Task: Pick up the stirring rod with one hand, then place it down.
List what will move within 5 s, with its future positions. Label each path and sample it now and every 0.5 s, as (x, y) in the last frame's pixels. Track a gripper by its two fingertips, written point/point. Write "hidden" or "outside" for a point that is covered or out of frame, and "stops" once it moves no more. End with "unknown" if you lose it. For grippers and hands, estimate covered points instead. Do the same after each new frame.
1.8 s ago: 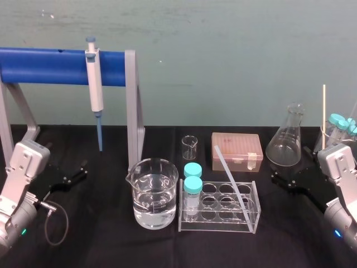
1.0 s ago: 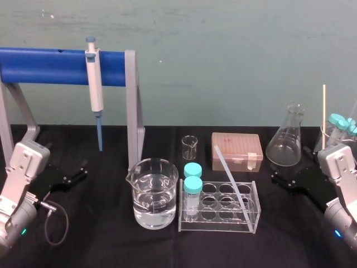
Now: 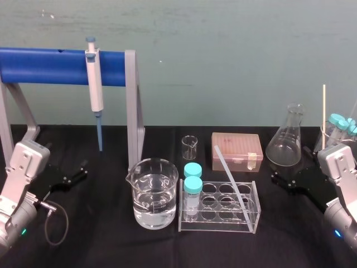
translucent white stirring rod: (234, 188) (234, 188) (234, 188) (234, 188) (234, 188) (234, 188) (234, 188) (236, 187) (237, 175) (242, 164) (253, 133)
robot's right gripper: (271, 167)/(301, 152) (271, 154)/(301, 141) (242, 162)/(267, 145) (220, 177)/(242, 155) (209, 179)/(230, 157) (208, 179)/(229, 157) (212, 174)/(225, 161) (219, 169)/(222, 167) (219, 163)/(221, 161) (230, 149)/(232, 147) (246, 113)/(248, 111)

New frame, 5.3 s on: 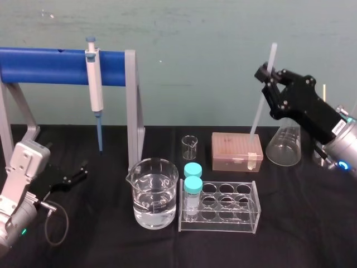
translucent white stirring rod: (264, 92) (264, 90) (265, 87) (265, 86) (265, 86) (264, 91) (260, 112) (257, 132) (253, 149) (248, 160) (244, 173)
robot's right gripper: (258, 72)/(260, 70) (258, 64)/(261, 62) (259, 64)/(262, 62) (258, 65)/(260, 63) (257, 65)/(260, 63) (257, 67)/(260, 65) (255, 69)/(258, 67) (250, 96)/(252, 94) (243, 135)/(245, 133) (238, 142)/(239, 140) (232, 156)/(234, 154)

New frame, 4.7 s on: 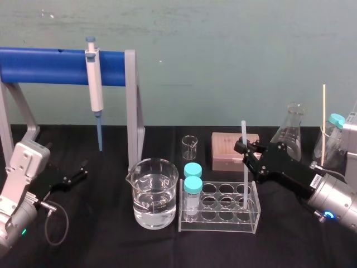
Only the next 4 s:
translucent white stirring rod: (246, 165) (243, 178) (242, 184) (240, 186) (234, 187) stops
robot's right gripper: (235, 146)/(237, 144) (231, 162)/(233, 160) (230, 167)/(232, 165) (228, 168)/(232, 164) (222, 172)/(235, 158) (241, 145)/(266, 130) (279, 157)/(310, 149) (279, 156)/(310, 148) unknown

